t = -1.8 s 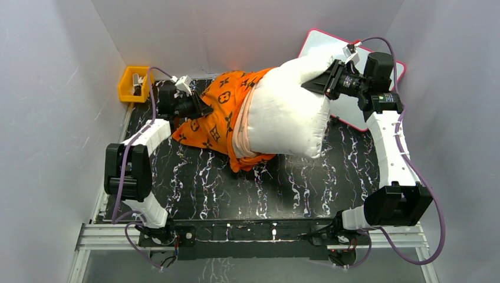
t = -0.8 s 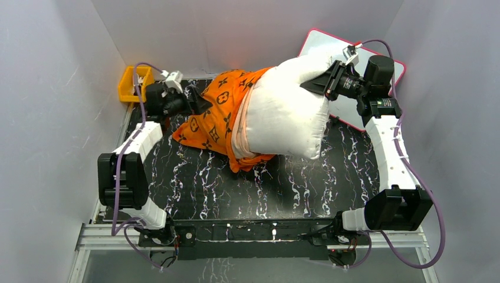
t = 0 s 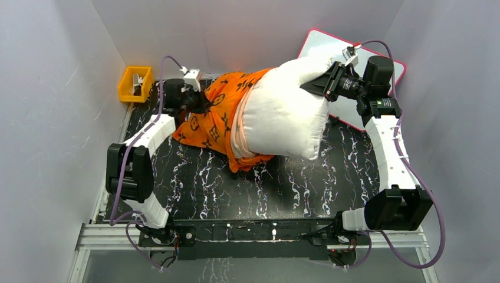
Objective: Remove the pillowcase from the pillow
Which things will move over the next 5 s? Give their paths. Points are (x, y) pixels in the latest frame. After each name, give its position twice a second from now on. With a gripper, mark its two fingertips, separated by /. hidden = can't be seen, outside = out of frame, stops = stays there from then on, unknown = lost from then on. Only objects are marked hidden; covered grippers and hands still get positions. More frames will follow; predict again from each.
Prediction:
white pillow: (269, 112) (270, 104) (263, 104) (256, 105) (260, 105) (266, 105) (261, 105) (259, 106) (258, 106) (256, 106) (263, 108)
orange patterned pillowcase: (223, 120) (222, 119) (213, 124) (203, 128) (207, 130) (211, 132) (208, 132) (207, 131) (206, 131) (202, 132) (201, 136)
robot's left gripper: (210, 103)/(210, 103) (152, 112)/(152, 112) (173, 119)/(190, 116) (190, 125)/(190, 125) (165, 139)/(165, 139) (159, 139)/(160, 138) (208, 132)/(220, 137) (202, 166)/(219, 165) (196, 175)/(213, 164) (204, 175)/(208, 157) (187, 158)/(187, 158)
robot's right gripper: (301, 86)/(302, 89) (299, 74)/(299, 76) (282, 73)/(281, 75) (274, 75)/(273, 77) (295, 64)/(294, 67) (309, 62)/(307, 65) (294, 64)/(293, 67) (287, 69)/(287, 72) stops

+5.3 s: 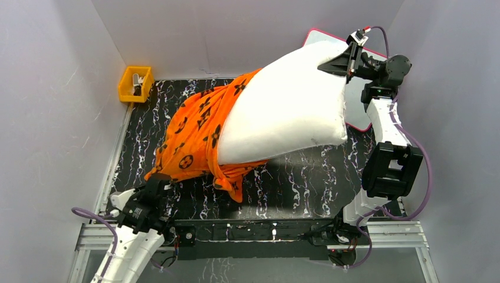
white pillow: (273, 111) (268, 116) (253, 126) (249, 132) (279, 117) (280, 121) (279, 124) (282, 121) (291, 109) (300, 101) (301, 104)
orange patterned pillowcase: (202, 140) (198, 141) (187, 147) (181, 153) (220, 173) (220, 181) (218, 182) (217, 176) (216, 157) (222, 145) (226, 145)
robot's left gripper: (156, 180)/(156, 180) (149, 174)/(156, 154) (165, 83)/(189, 74) (173, 111)/(192, 107) (199, 143)/(217, 141) (197, 110)/(214, 109) (198, 136)/(215, 134) (203, 144)/(203, 144) (163, 133)/(163, 133) (162, 142)/(177, 130) (206, 162)/(222, 153)
robot's right gripper: (320, 67)/(318, 70) (308, 73)/(307, 76) (277, 98)/(278, 100) (279, 97)/(280, 100) (290, 67)/(290, 70) (288, 75)/(288, 78) (288, 78)/(288, 80) (289, 77)/(289, 79) (338, 57)/(336, 60) (342, 60)/(340, 64) (339, 64)/(338, 67)

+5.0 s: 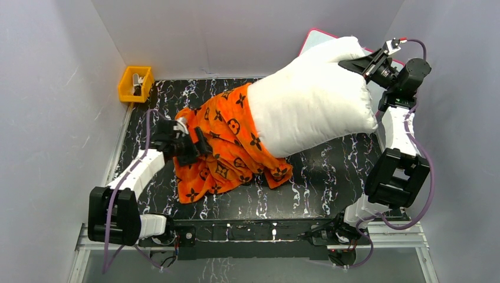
white pillow: (301, 104) (297, 105) (287, 110) (287, 111) (285, 110) (285, 109) (285, 107) (285, 105) (285, 105) (290, 103) (299, 99)
orange patterned pillowcase: (227, 145) (225, 142) (202, 142) (200, 143) (200, 144) (199, 145) (198, 145) (196, 145) (200, 143) (201, 140) (200, 138)
robot's left gripper: (198, 160)/(214, 152) (207, 153)/(207, 153) (155, 155)/(155, 155) (176, 127)/(189, 117) (203, 125)/(215, 119) (206, 121)/(206, 121) (166, 137)/(166, 137) (180, 141)/(194, 131) (209, 157)/(222, 158) (229, 170)/(245, 171) (232, 176)/(232, 176)
robot's right gripper: (340, 62)/(339, 65) (338, 64)/(337, 68) (335, 67)/(334, 70) (334, 70)/(333, 73) (328, 70)/(328, 73) (325, 72)/(325, 75) (323, 74)/(323, 77) (328, 65)/(328, 68) stops

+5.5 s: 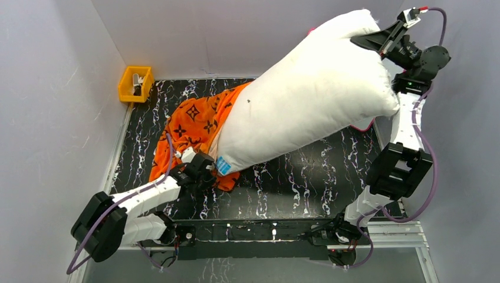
white pillow: (308, 95) (293, 114) (275, 125) (274, 127) (289, 108) (318, 81) (315, 99) (320, 122) (322, 144) (324, 143) (339, 151)
orange patterned pillowcase: (198, 135) (193, 147) (180, 141) (176, 147) (175, 146) (180, 147) (181, 148) (182, 149) (181, 150) (173, 148) (171, 146)
robot's left gripper: (214, 180)/(214, 180) (212, 115)/(235, 115) (215, 98)/(233, 101) (235, 115)/(235, 115) (182, 106)/(182, 106) (167, 120)/(167, 120) (174, 124)/(174, 124) (191, 120)/(191, 120) (198, 106)/(210, 103) (225, 112)/(238, 110) (253, 112)/(266, 111)
robot's right gripper: (352, 38)/(351, 41) (331, 64)/(330, 67) (319, 79)/(319, 81) (317, 80)/(317, 83) (320, 63)/(320, 65) (340, 44)/(341, 42) (337, 95)/(339, 97) (371, 114)/(374, 118) (399, 93)/(416, 118) (371, 70)/(393, 87) (322, 87)/(344, 94)

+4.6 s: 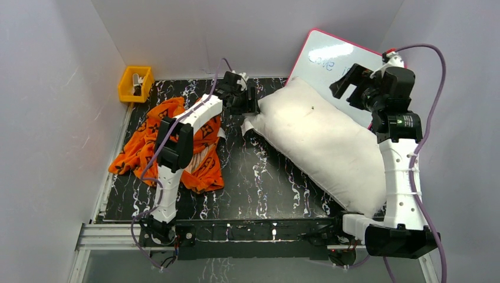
white pillow: (325, 143) (344, 154) (354, 161) (351, 166) (342, 173) (345, 170) stops
orange patterned pillowcase: (171, 147) (171, 146) (171, 146) (172, 146) (180, 147) (178, 148) (175, 149) (175, 149) (178, 143) (189, 125) (199, 128)
robot's left gripper: (248, 113)/(260, 112) (272, 126)/(284, 128) (290, 136)/(303, 139) (269, 138)/(288, 141) (172, 95)/(191, 87) (195, 99)/(211, 95) (207, 119)/(224, 118) (201, 120)/(201, 120) (187, 77)/(187, 77) (181, 60)/(181, 60) (190, 109)/(204, 104)
robot's right gripper: (332, 85)/(354, 94) (316, 87)/(337, 93) (316, 88)/(337, 94) (314, 92)/(336, 97) (246, 108)/(268, 101) (212, 159)/(230, 152) (204, 190)/(222, 184) (205, 186)/(215, 183) (231, 134)/(231, 134) (236, 79)/(236, 79) (275, 109)/(291, 112)

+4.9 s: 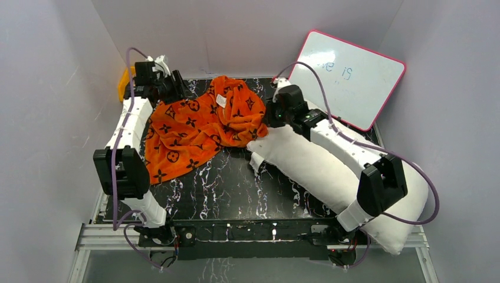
orange patterned pillowcase: (199, 127) (200, 133) (202, 138) (205, 164) (206, 174) (206, 174) (206, 174) (206, 174) (206, 174) (208, 170) (209, 170)
robot's left gripper: (184, 97)/(192, 94) (197, 123)/(211, 119) (187, 150)/(200, 143) (215, 183)/(223, 176) (198, 125)/(217, 116) (189, 117)/(209, 110) (187, 118)/(206, 111) (187, 122)/(205, 115) (184, 122)/(202, 115) (172, 123)/(189, 114) (180, 130)/(195, 123)
robot's right gripper: (263, 119)/(268, 118) (260, 97)/(277, 99) (236, 129)/(249, 130) (230, 102)/(230, 102) (240, 91)/(255, 92) (263, 109)/(272, 129) (256, 110)/(261, 131) (255, 121)/(259, 138) (254, 127)/(257, 137) (250, 116)/(250, 116) (269, 72)/(269, 72)

